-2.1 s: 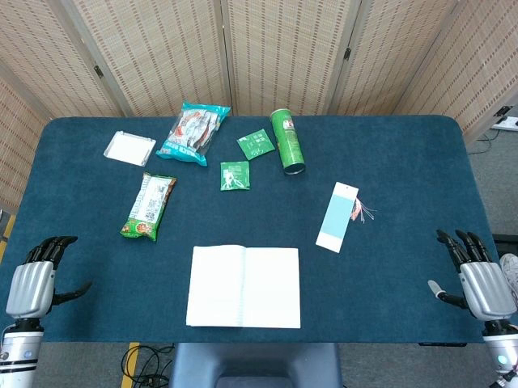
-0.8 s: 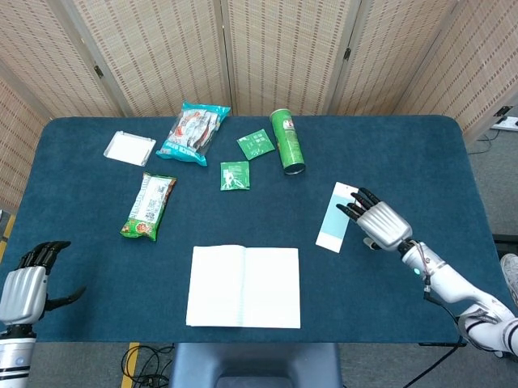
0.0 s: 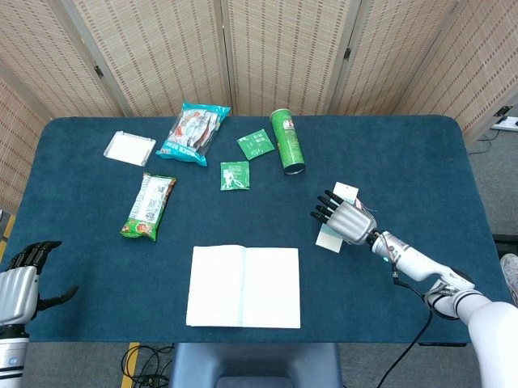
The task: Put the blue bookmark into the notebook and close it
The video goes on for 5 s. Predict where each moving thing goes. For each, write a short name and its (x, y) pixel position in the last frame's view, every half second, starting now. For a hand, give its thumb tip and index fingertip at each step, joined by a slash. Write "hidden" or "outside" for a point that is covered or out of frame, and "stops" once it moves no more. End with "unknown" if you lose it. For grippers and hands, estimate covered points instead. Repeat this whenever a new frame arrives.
blue bookmark with pink tassel: (338, 217) (338, 217) (338, 217) (338, 217) (338, 217) (331, 214) (285, 230) (258, 270) (264, 282) (261, 288) (259, 287)
right robot hand: (340, 237)/(311, 213) (338, 235)/(311, 216) (338, 233)/(313, 220) (339, 232)/(317, 221) (339, 231)/(318, 223) (333, 229)/(313, 219) (290, 247)/(269, 241) (265, 291)/(244, 286) (268, 304)/(247, 299) (265, 311)/(244, 306) (263, 311)/(240, 305)

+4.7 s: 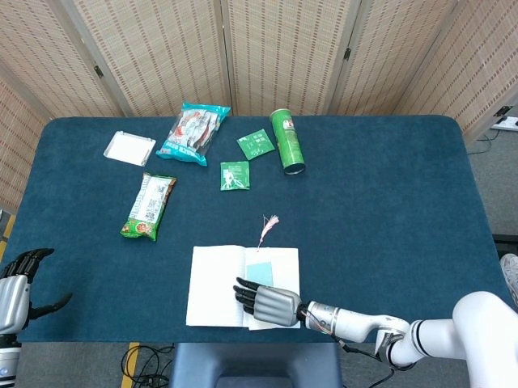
left robot hand: (71, 293)/(54, 250) (71, 294)/(54, 250) (73, 292)/(56, 248) (83, 285)/(69, 240) (109, 282)/(109, 235) (143, 292)/(157, 247) (166, 311)/(191, 271) (177, 322)/(207, 289) (182, 325)/(211, 294) (184, 326)/(213, 296) (188, 325)/(218, 294)
right robot hand: (265, 311)/(243, 306) (263, 310)/(238, 304) (266, 303)/(241, 292) (290, 280)/(264, 261) (336, 253)/(307, 227) (377, 246)/(349, 209) (392, 246)/(370, 204) (397, 247)/(375, 205) (397, 248)/(377, 206) stops

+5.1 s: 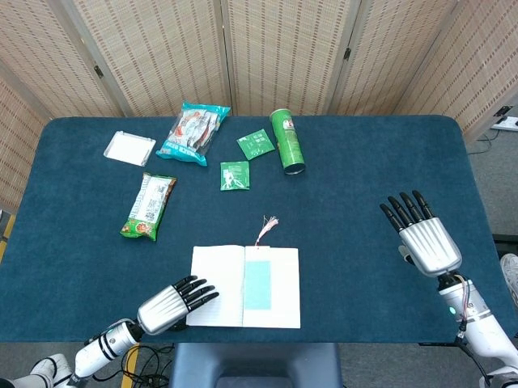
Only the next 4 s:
blue bookmark with pink tassel: (257, 285) (262, 281) (267, 276) stops
notebook with yellow spine: (244, 287) (249, 283) (254, 278) (257, 276) (275, 278) (281, 281) stops
left robot hand: (189, 325)/(219, 293) (193, 321)/(221, 289) (199, 303)/(219, 273) (215, 293)/(231, 260) (238, 293)/(257, 261) (258, 299)/(281, 268) (215, 275)/(228, 236) (133, 258)/(130, 215) (91, 284)/(81, 239)
right robot hand: (400, 247)/(380, 205) (402, 246)/(384, 203) (405, 244)/(388, 200) (412, 241)/(397, 196) (419, 239)/(407, 193) (425, 239)/(414, 193) (427, 247)/(417, 200) (432, 258)/(427, 211) (444, 284)/(444, 236)

